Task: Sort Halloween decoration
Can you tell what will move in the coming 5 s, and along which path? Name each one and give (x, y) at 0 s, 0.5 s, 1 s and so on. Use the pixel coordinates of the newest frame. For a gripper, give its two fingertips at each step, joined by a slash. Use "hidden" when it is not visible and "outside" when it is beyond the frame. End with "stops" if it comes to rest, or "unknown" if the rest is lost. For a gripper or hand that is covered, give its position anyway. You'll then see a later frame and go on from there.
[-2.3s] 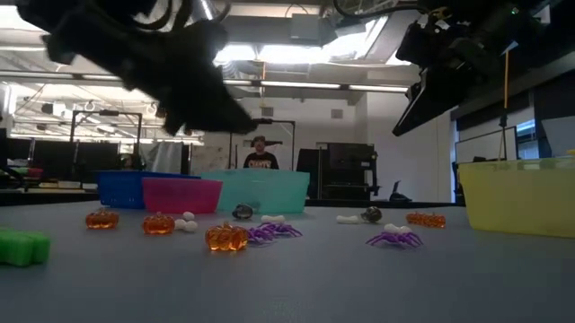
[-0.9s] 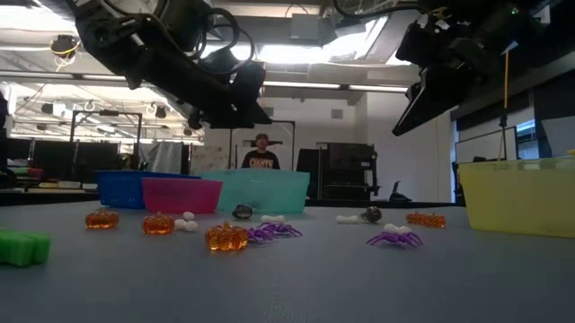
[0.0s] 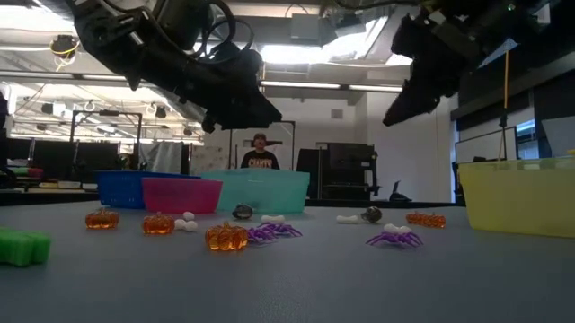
orange translucent pumpkin: (416, 218) (416, 218) (416, 218) (416, 218) (416, 218) (416, 218) (416, 218) (416, 218) (416, 218) (416, 218) (403, 186)
robot's right gripper: (386, 116)/(385, 123) (381, 86)/(381, 96) (383, 126)/(385, 133) (400, 177)/(402, 180) (408, 207)/(410, 207) (419, 213)/(421, 213) (409, 218)/(411, 218) (414, 231)/(416, 229) (417, 232)/(418, 231) (416, 231)/(417, 230) (398, 187)/(398, 191)

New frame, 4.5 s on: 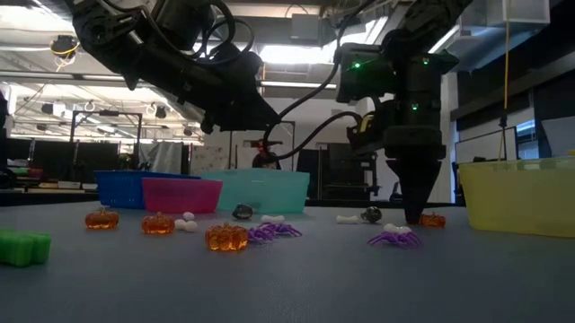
orange translucent pumpkin: (416, 218) (403, 186) (436, 148) (470, 135) hidden hidden hidden hidden hidden hidden hidden
robot's left gripper: (270, 127)/(280, 120) (270, 127)/(280, 120) (270, 127)/(280, 120) (271, 127)/(280, 120) (271, 127)/(280, 120) (272, 127)/(281, 120) (272, 126)/(281, 119) (277, 120)/(285, 111) (280, 109)/(283, 100) (201, 131)/(197, 114) (121, 162)/(108, 152)
robot's right gripper: (416, 231)/(417, 230) (398, 187)/(398, 191) (427, 142)/(421, 149) (537, 125)/(514, 136) outside outside outside/(555, 102) (475, 114)/(439, 124) (392, 109)/(377, 117) stops

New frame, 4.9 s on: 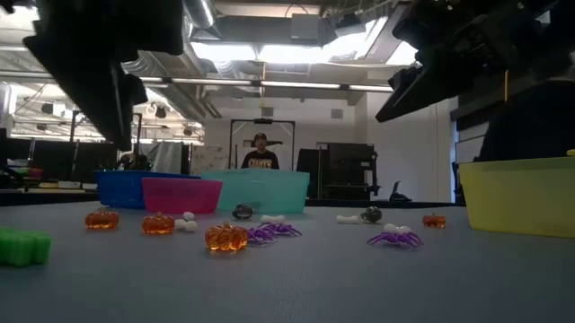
orange translucent pumpkin: (102, 219) (102, 219) (102, 219) (102, 219) (102, 219) (105, 219) (120, 211) (182, 162) (271, 89) (329, 36) (331, 31)
robot's left gripper: (128, 155)/(116, 143) (124, 182)/(113, 174) (115, 205)/(104, 199) (109, 220)/(95, 217) (108, 237)/(93, 239) (107, 237)/(97, 239) (111, 228)/(104, 228) (180, 179)/(180, 174) (296, 90)/(301, 74) (333, 42)/(336, 24) (335, 37)/(338, 19)
robot's right gripper: (394, 112)/(378, 119) (393, 113)/(378, 120) (393, 113)/(378, 120) (393, 113)/(378, 120) (393, 113)/(378, 120) (393, 113)/(378, 120) (393, 113)/(378, 120) (385, 93)/(369, 104) (380, 34)/(353, 38) (368, 9)/(344, 6) (340, 23)/(321, 18)

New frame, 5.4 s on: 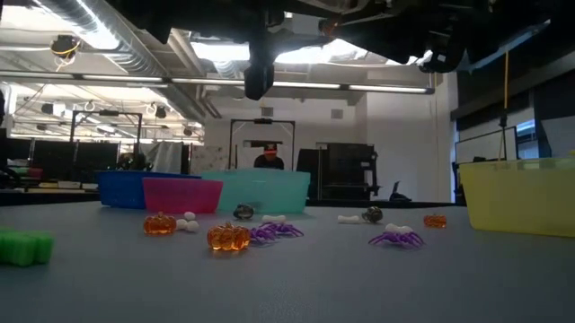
orange translucent pumpkin: (329, 28) (329, 27) (330, 27) (330, 27) (330, 28) (330, 29) (346, 32) (420, 37) (464, 40) hidden hidden
robot's left gripper: (335, 36)/(338, 18) (335, 36)/(338, 19) (335, 36)/(338, 19) (335, 36)/(338, 19) (335, 37)/(337, 19) (334, 42)/(339, 12) (334, 45)/(339, 8) (333, 47)/(338, 10) (332, 46)/(336, 10) (332, 33)/outside (332, 29)/outside
robot's right gripper: (334, 32)/(320, 28) (331, 30)/(322, 27) (330, 27)/(321, 24) (330, 27)/(321, 24) (328, 28)/(325, 27) (327, 27)/(324, 26) (333, 41)/(329, 39) (374, 45)/(369, 45) outside outside outside

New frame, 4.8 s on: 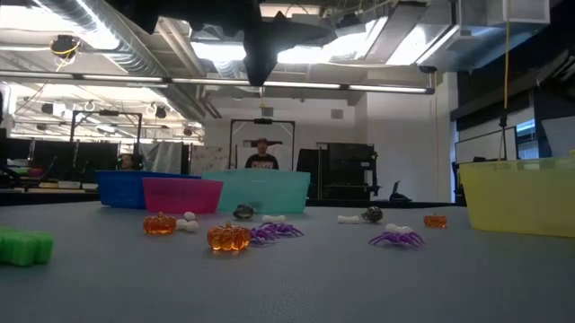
robot's left gripper: (332, 29)/outside (325, 55)/(329, 22) (317, 79)/(322, 57) (314, 87)/(322, 71) (306, 118)/(308, 103) (289, 171)/(276, 163) (291, 187)/(283, 186) (298, 217)/(291, 222) (288, 232)/(285, 237) (281, 237)/(280, 241) (281, 237)/(281, 239)
robot's right gripper: outside outside outside (445, 87)/(429, 95) (418, 94)/(409, 101) stops

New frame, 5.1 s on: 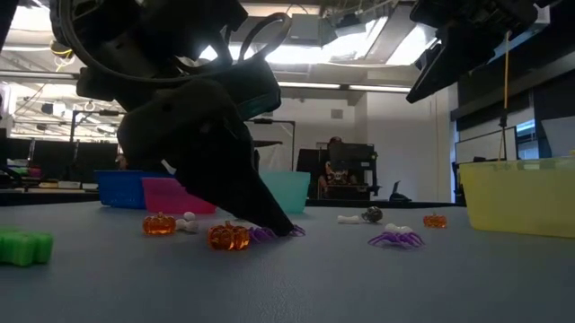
purple toy spider: (282, 230) (287, 230) (291, 230) (318, 198) (350, 150) (402, 86) (469, 57) hidden hidden hidden hidden
robot's left gripper: (282, 236)/(282, 239) (283, 236)/(282, 238) (293, 228)/(293, 229) (309, 210)/(311, 209) (348, 152)/(354, 147) (387, 74)/(394, 66) (475, 62)/(487, 55) (504, 108)/(517, 103) (495, 116)/(522, 104) (476, 94)/(502, 82) (381, 83)/(391, 76)
robot's right gripper: (418, 93)/(409, 100) (418, 93)/(409, 101) (418, 93)/(409, 101) (418, 93)/(409, 101) (408, 84)/(401, 92) (386, 41)/(378, 50) outside outside outside outside/(385, 0) outside/(387, 3)

